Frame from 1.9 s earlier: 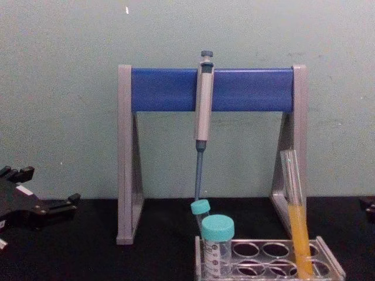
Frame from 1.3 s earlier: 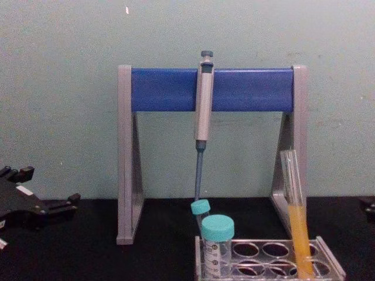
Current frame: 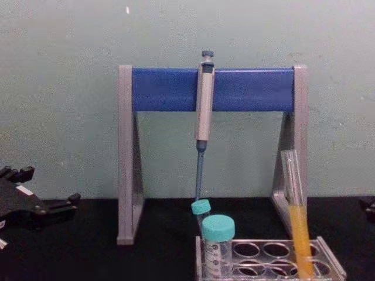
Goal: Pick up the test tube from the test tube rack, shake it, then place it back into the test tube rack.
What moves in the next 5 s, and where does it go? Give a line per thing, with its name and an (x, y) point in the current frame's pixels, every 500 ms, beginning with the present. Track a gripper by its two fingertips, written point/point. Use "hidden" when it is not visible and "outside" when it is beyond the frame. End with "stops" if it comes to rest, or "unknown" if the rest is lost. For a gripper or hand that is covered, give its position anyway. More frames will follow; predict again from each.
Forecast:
robot's right gripper: (364, 203)/outside (361, 207)/outside (332, 212)/(373, 191) (299, 213)/(336, 193) (278, 211)/(312, 195) (268, 219)/(301, 201) (267, 220)/(300, 201) (269, 218)/(296, 202) (278, 213)/(290, 206) stops

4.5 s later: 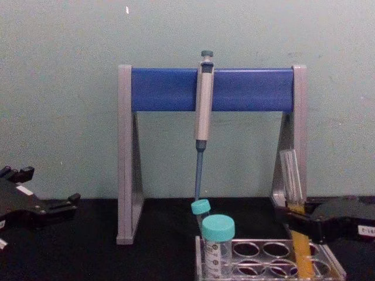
glass test tube with orange liquid: (298, 218) (298, 217) (309, 204) (297, 183) (286, 162) (274, 140) (273, 147) (272, 154) (273, 157) (285, 148) (316, 158)
robot's right gripper: (279, 212)/(287, 207) (279, 211)/(287, 206) (290, 194)/(298, 189) (293, 158)/(302, 154) (283, 131)/(292, 127) (257, 131)/(265, 128) (266, 131)/(274, 128) (286, 155)/(294, 151) (250, 145)/(258, 141) (269, 137)/(277, 134) (296, 150)/(305, 146)

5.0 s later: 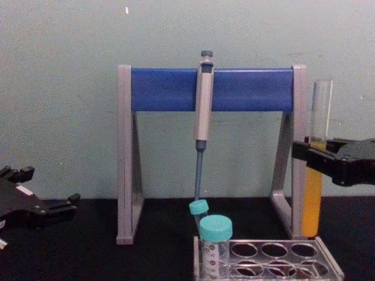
glass test tube with orange liquid: (316, 158) (284, 160) (269, 150) (272, 153) (274, 156) (279, 156) (286, 152) (290, 149) (290, 149) (292, 150) (298, 153)
robot's right gripper: (296, 150)/(305, 146) (255, 150)/(263, 147) (261, 136)/(270, 133) (280, 141)/(289, 138) (279, 153)/(288, 149) (255, 140)/(263, 137) (272, 138)/(281, 135) (273, 140)/(281, 137) (273, 139)/(281, 136) (272, 138)/(281, 135) (275, 140)/(284, 137)

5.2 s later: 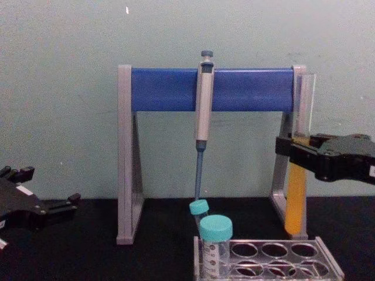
glass test tube with orange liquid: (300, 155) (309, 166) (310, 176) (311, 186) (310, 195) (306, 204) (303, 212) (302, 218) stops
robot's right gripper: (280, 145)/(289, 141) (289, 158)/(298, 154) (292, 164)/(301, 160) (292, 172)/(301, 169) (292, 183)/(301, 180) (287, 192)/(296, 188) (285, 202)/(293, 198) (284, 209)/(293, 206) (285, 211)/(293, 208) (280, 213)/(295, 207) (272, 216)/(303, 204)

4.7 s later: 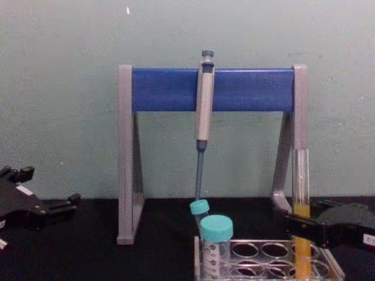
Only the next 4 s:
robot's right gripper: (276, 214)/(298, 205) (270, 217)/(306, 203) (287, 222)/(324, 207) (336, 220)/outside (341, 230)/outside (333, 246)/outside stops

